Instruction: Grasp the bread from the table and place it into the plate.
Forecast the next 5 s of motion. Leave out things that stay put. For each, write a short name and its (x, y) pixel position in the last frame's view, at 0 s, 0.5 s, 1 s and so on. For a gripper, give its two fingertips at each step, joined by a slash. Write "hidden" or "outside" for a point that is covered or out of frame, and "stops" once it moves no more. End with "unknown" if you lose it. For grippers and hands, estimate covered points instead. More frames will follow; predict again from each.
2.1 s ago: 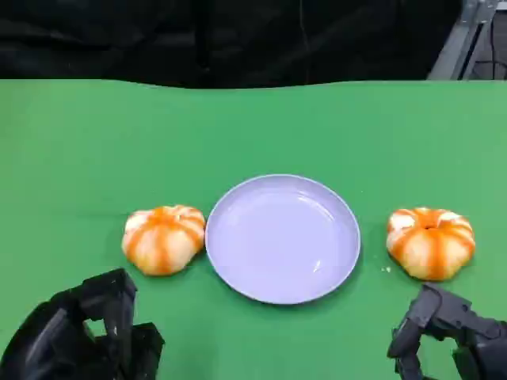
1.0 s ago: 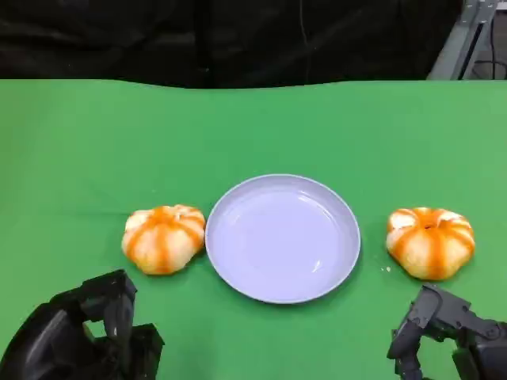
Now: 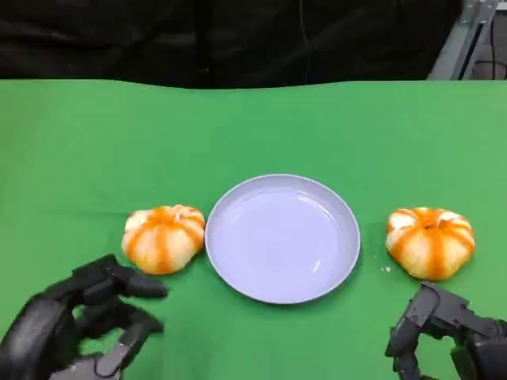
left gripper: (158, 326)/(167, 291) (182, 348)/(190, 256) (185, 345)/(192, 256) (186, 299)/(199, 212) (185, 272)/(201, 188) (181, 274)/(195, 192) (178, 277)/(190, 196) (175, 278)/(185, 201) (172, 277)/(184, 208) (170, 276)/(182, 215) (166, 274)/(178, 215)
right gripper: (416, 378)/(389, 355) (415, 378)/(389, 351) (415, 378)/(389, 351) (414, 374)/(388, 346) stops

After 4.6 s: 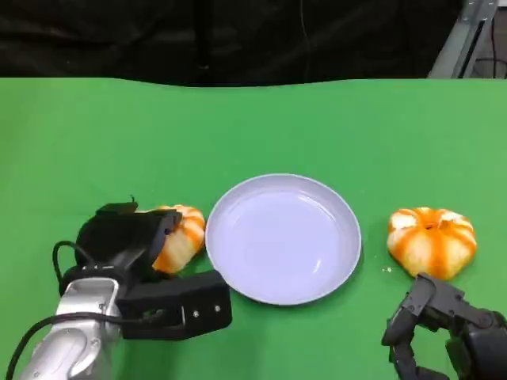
orange-striped bread roll: (163, 239) (163, 239) (163, 239) (164, 239) (167, 237) (172, 233) (164, 229) (159, 197) (196, 176) (259, 166) (303, 199)
left gripper: (170, 275)/(181, 216) (166, 274)/(177, 215) (163, 273)/(173, 214) (168, 274)/(173, 214) (173, 273)/(176, 214) (178, 268)/(181, 213) (171, 261)/(174, 218) (168, 229)/(166, 185) (195, 212)/(200, 165) (242, 206)/(260, 156) (288, 232)/(307, 190)

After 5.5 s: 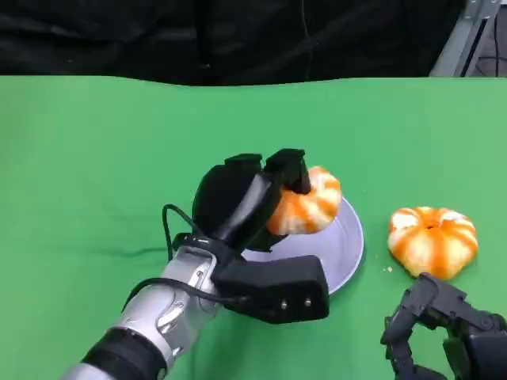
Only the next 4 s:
orange-striped bread roll: (301, 201) (291, 220) (290, 222) (284, 221) stops
left gripper: (287, 234)/(306, 192) (276, 256)/(297, 207) (275, 262)/(299, 201) (281, 264)/(295, 180) (266, 254)/(294, 181) (238, 259)/(264, 246) (171, 325)/(164, 346) (145, 378)/(121, 378) (145, 378)/(122, 378)
right gripper: (409, 370)/(383, 343) (408, 370)/(383, 343) (407, 370)/(382, 343) (409, 370)/(383, 343) (412, 371)/(386, 344) (413, 372)/(388, 345) (415, 370)/(389, 343) (419, 371)/(394, 344) (421, 373)/(395, 346)

